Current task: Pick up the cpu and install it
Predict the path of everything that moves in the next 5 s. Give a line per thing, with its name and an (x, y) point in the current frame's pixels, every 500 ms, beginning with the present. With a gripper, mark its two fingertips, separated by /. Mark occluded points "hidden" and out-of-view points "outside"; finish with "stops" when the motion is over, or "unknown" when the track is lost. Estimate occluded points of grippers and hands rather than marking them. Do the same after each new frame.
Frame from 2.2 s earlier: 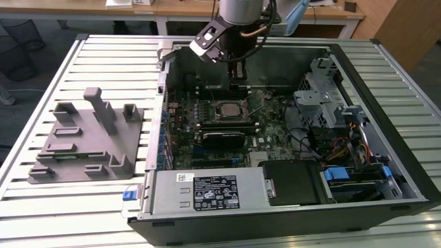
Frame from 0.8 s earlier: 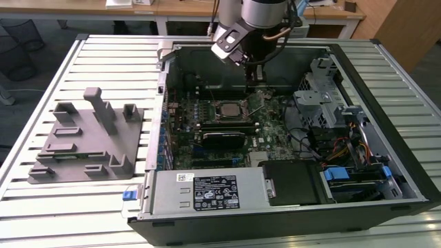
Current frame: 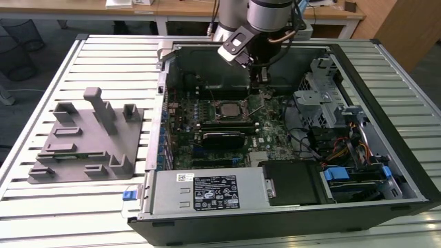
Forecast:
gripper: (253, 100)/(253, 100) (256, 100)/(256, 99) (259, 99)/(259, 99) (262, 99)/(262, 99) (264, 100)/(264, 99) (268, 100)/(268, 99) (269, 100)/(269, 100) (269, 102)/(269, 102) (266, 103)/(266, 103) (261, 104)/(261, 104) (257, 104)/(257, 104)

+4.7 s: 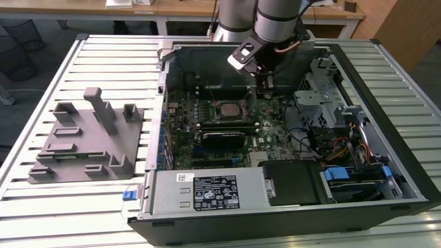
metal CPU socket lever: (252, 107) (249, 106) (247, 106) (245, 106) (242, 107) (240, 107) (238, 107) (237, 108) (235, 109) (234, 111) (233, 113)
gripper: (259, 104)/(259, 104) (255, 104)/(255, 104) (251, 105)/(251, 105) (248, 106)/(248, 105) (243, 107)/(243, 107) (236, 108)/(236, 108) (231, 109)/(231, 109) (229, 109)/(229, 109) (227, 111)/(227, 111) (224, 113)/(224, 113) (223, 114)/(223, 114)

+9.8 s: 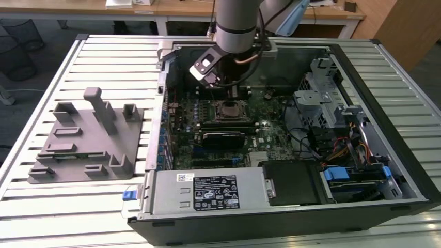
gripper: (229, 112)/(229, 112) (231, 112)/(231, 112) (231, 112)/(231, 112) (231, 111)/(231, 110) (231, 108)/(231, 108) (232, 104)/(232, 104) (232, 100)/(232, 100) stops

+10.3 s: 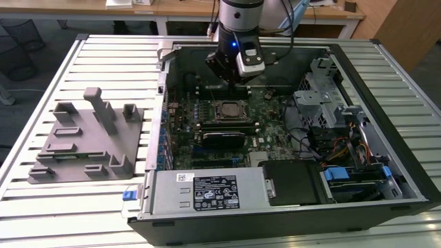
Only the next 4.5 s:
gripper: (231, 99)/(231, 99) (231, 99)/(231, 99) (231, 99)/(230, 99) (230, 100)/(230, 100) (227, 100)/(227, 100) (224, 100)/(224, 100) (220, 100)/(220, 100) (215, 101)/(215, 101) (213, 101)/(212, 101) (210, 101)/(210, 101)

